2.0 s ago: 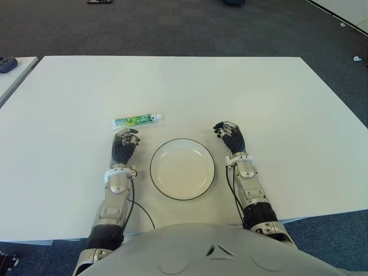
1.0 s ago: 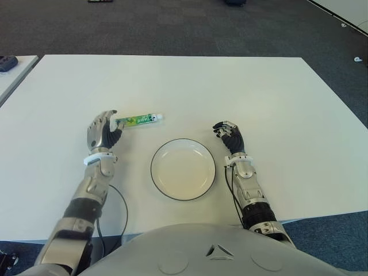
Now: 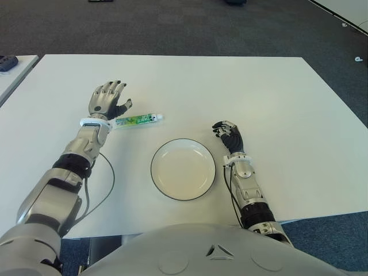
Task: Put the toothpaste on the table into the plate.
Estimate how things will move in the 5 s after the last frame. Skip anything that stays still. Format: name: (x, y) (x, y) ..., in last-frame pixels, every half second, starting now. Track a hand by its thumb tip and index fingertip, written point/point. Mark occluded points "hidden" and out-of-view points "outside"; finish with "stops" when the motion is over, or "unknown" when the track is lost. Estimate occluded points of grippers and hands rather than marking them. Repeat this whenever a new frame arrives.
left robot hand: (130, 100)/(125, 85) (135, 106)/(134, 91) (139, 119)/(142, 104) (137, 126)/(143, 114) (138, 129)/(144, 118) (138, 132)/(146, 121) (141, 129)/(147, 119) (143, 126)/(147, 116) (142, 124)/(145, 115) (141, 121)/(144, 115) (140, 119)/(143, 115)
right robot hand: (217, 131)/(212, 127) (218, 132)/(213, 128) (218, 133)/(213, 129) (219, 133)/(213, 129) (219, 133)/(214, 130) (220, 134)/(214, 130) (221, 135)/(215, 131) (222, 136)/(216, 132) (223, 135)/(217, 131) stops

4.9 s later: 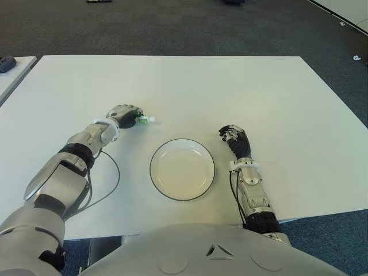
green and white toothpaste tube: (132, 118) (132, 119) (132, 120) (129, 118) (127, 110) (127, 102) (134, 102) (155, 118) (171, 135) (177, 149) (179, 157)
left robot hand: (140, 119)/(143, 114) (139, 120)/(143, 116) (139, 121)/(142, 116) (136, 118)/(140, 114) (133, 110)/(137, 105) (132, 102)/(137, 97) (139, 102)/(146, 96) (160, 121)/(169, 116) (176, 139)/(186, 135) (181, 153)/(191, 150) (183, 162)/(192, 160)

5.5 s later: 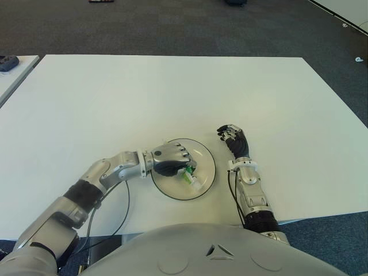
green and white toothpaste tube: (181, 166) (179, 169) (178, 172) stops
left robot hand: (185, 170)/(194, 169) (182, 176)/(200, 162) (179, 182)/(206, 155) (177, 164)/(192, 133) (175, 145)/(177, 111) (165, 129)/(156, 96) (143, 116)/(124, 93) (137, 119)/(120, 106) (135, 126)/(124, 120) (131, 128)/(130, 122) (131, 129)/(135, 125)

